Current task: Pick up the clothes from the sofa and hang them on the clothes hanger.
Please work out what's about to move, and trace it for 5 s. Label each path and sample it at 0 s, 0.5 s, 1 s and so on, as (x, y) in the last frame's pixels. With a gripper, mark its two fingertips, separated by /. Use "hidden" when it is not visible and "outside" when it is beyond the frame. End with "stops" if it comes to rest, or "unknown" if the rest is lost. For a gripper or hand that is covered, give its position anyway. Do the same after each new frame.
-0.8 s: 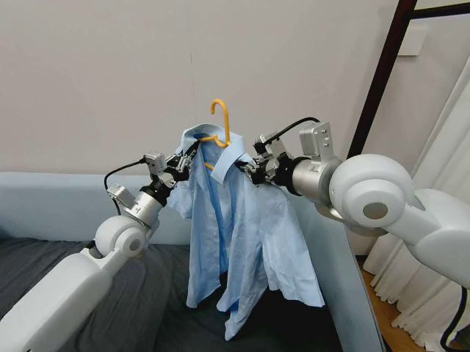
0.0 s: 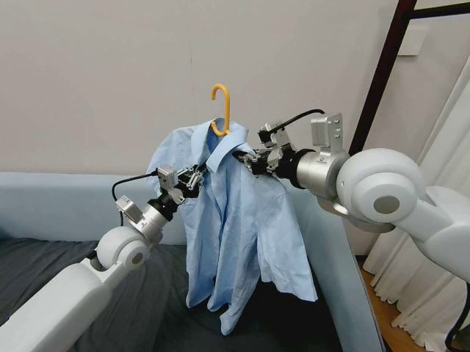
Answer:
light blue shirt: (233, 219) (282, 201) (338, 180) (386, 171) (391, 174) (381, 158) (385, 147) (390, 135) (391, 130) (386, 133) (385, 133)
yellow clothes hanger: (222, 136) (281, 109) (355, 86) (425, 84) (437, 86) (424, 67) (426, 57) (428, 48) (426, 43) (418, 47) (414, 48)
robot's left gripper: (209, 158)/(211, 158) (177, 171)/(193, 174) (168, 185)/(194, 188) (178, 182)/(203, 186) (176, 181)/(202, 185) (174, 181)/(200, 185) (177, 182)/(202, 185) (174, 181)/(199, 184) (173, 181)/(199, 184) (174, 181)/(199, 185) (170, 182)/(196, 185)
robot's right gripper: (239, 152)/(236, 153) (279, 125)/(276, 125) (377, 99)/(373, 99) outside/(468, 113) (446, 100)/(443, 100) (435, 66)/(431, 66) (432, 52)/(429, 52) (429, 44)/(426, 45) (428, 56)/(425, 56) (421, 57)/(414, 58) (389, 67)/(361, 70)

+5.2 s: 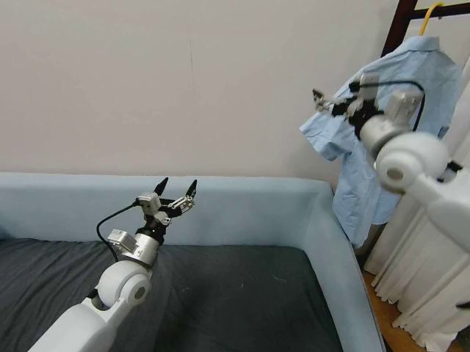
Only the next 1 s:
robot's left gripper: (168, 180)/(194, 182) (142, 220)/(171, 216) (137, 247)/(168, 241)
robot's right gripper: (353, 78)/(321, 81) (323, 175)/(294, 181) (355, 231)/(321, 232)

